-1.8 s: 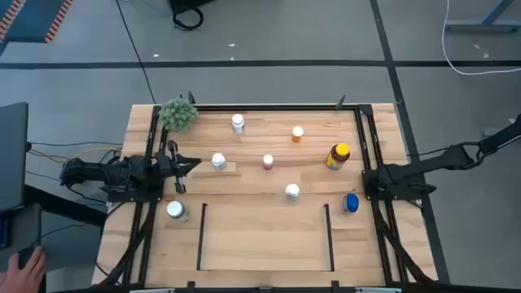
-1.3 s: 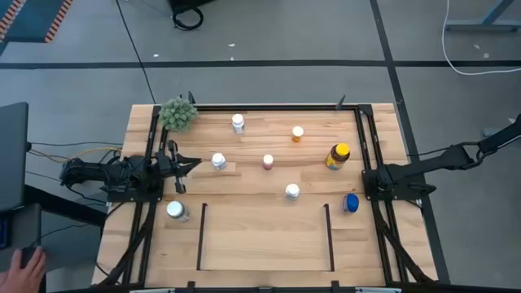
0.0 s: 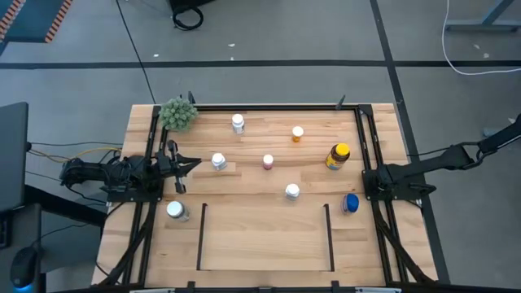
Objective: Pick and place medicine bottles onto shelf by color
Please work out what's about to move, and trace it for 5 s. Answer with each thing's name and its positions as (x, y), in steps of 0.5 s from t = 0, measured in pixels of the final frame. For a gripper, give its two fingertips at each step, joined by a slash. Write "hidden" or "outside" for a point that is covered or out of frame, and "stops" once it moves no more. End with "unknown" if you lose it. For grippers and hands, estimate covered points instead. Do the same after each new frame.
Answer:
robot's left gripper: (202, 160)/(202, 162) (200, 152)/(200, 154) (173, 123)/(173, 124) (179, 93)/(179, 94) (161, 64)/(160, 65) (188, 102)/(189, 106) (173, 156)/(178, 170) (177, 171)/(182, 186) (200, 153)/(207, 167) (250, 142)/(255, 156) (258, 144)/(264, 158)
robot's right gripper: outside outside outside (444, 72)/(444, 72) (359, 105)/(358, 104) (322, 117)/(323, 116) (307, 138)/(308, 138) (317, 156)/(317, 155) (326, 166)/(330, 154) (330, 169)/(339, 157) (341, 162)/(353, 151)

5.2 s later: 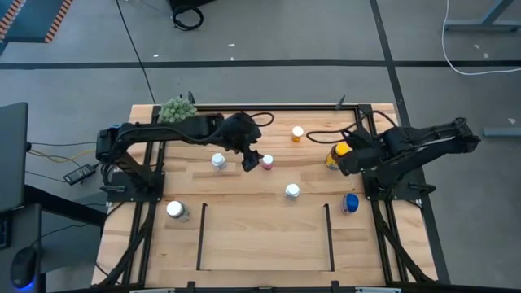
brown bottle with yellow cap: (337, 156) (337, 156) (337, 156) (337, 156) (337, 156) (335, 156) (317, 172) (307, 193) (297, 215) (290, 228) (288, 228)
robot's left gripper: (257, 143)/(263, 157) (258, 136)/(264, 152) (251, 137)/(256, 154) (248, 142)/(253, 158) (246, 143)/(251, 158) (246, 144)/(251, 157) (247, 142)/(251, 155) (246, 141)/(249, 156) (248, 141)/(250, 156) (249, 145)/(252, 159) (264, 160)/(264, 176)
robot's right gripper: (343, 158)/(358, 149) (339, 153)/(355, 150) (337, 149)/(353, 147) (333, 152)/(347, 148) (335, 152)/(346, 149) (332, 151)/(343, 147) (317, 167)/(326, 159) (301, 206)/(305, 192) (304, 222)/(309, 207) (296, 225)/(301, 208) (314, 230)/(319, 212)

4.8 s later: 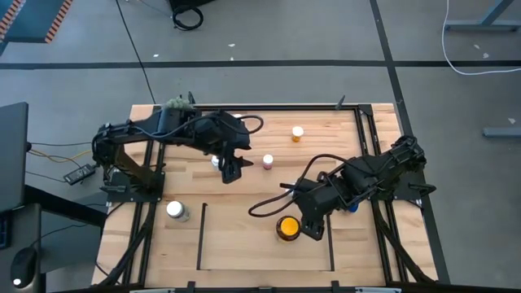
brown bottle with yellow cap: (288, 228) (288, 228) (288, 228) (288, 228) (288, 228) (288, 228) (287, 229) (256, 222) (237, 219) (229, 227) (221, 236)
robot's left gripper: (251, 151)/(253, 166) (275, 189)/(271, 208) (301, 210)/(299, 233) (293, 210)/(290, 238) (296, 215)/(290, 243) (295, 216)/(292, 238) (291, 222)/(290, 237) (258, 214)/(259, 230) (235, 209)/(241, 225) (218, 206)/(226, 220) (216, 229)/(224, 243)
robot's right gripper: (305, 222)/(312, 204) (325, 226)/(330, 208) (340, 225)/(339, 205) (336, 220)/(336, 200) (334, 217)/(335, 198) (334, 217)/(335, 198) (334, 216)/(334, 196) (331, 212)/(331, 192) stops

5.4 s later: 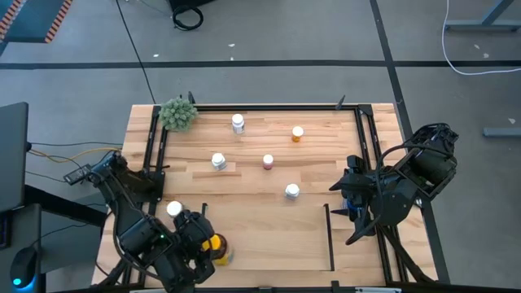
robot's left gripper: (210, 238)/(216, 253) (212, 237)/(217, 253) (213, 236)/(218, 255) (215, 237)/(221, 257) (215, 238)/(220, 258) (203, 226)/(208, 247) (215, 187)/(225, 204) (192, 176)/(199, 190) (170, 192)/(171, 208) (173, 202)/(173, 223) (177, 203)/(176, 224)
robot's right gripper: (332, 211)/(330, 190) (332, 212)/(330, 190) (331, 210)/(329, 189) (331, 210)/(329, 189) (331, 210)/(329, 189) (331, 210)/(329, 189) (329, 208)/(329, 187) (329, 208)/(330, 187) (321, 193)/(325, 174) (317, 186)/(323, 168) (317, 187)/(323, 169)

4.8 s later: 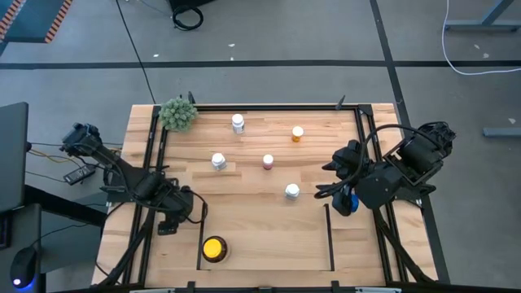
large white bottle with green label: hidden hidden hidden hidden hidden hidden (179, 205) (199, 202) (215, 209) (219, 214) (220, 216)
robot's left gripper: (177, 204)/(176, 225) (177, 202)/(176, 221) (175, 200)/(175, 219) (174, 201)/(174, 221) (176, 202)/(176, 221) (176, 205)/(176, 218) (171, 196)/(172, 209) (193, 190)/(194, 205) (210, 199)/(206, 215) (217, 204)/(210, 219) (220, 205)/(212, 221)

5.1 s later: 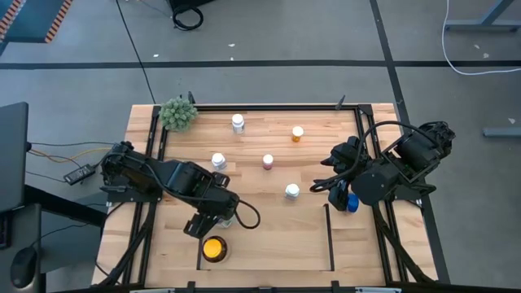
robot's left gripper: (220, 204)/(212, 221) (222, 201)/(213, 223) (235, 175)/(232, 201) (242, 145)/(242, 166) (248, 153)/(247, 172) (229, 145)/(229, 161) (219, 142)/(218, 157) stops
robot's right gripper: (314, 181)/(321, 163) (315, 182)/(321, 164) (310, 183)/(321, 171) (292, 177)/(305, 169) (290, 185)/(304, 178) (286, 190)/(302, 185) (287, 195)/(300, 187) (290, 193)/(297, 189) (291, 190)/(298, 184) (302, 196)/(310, 190) (313, 216)/(321, 208)

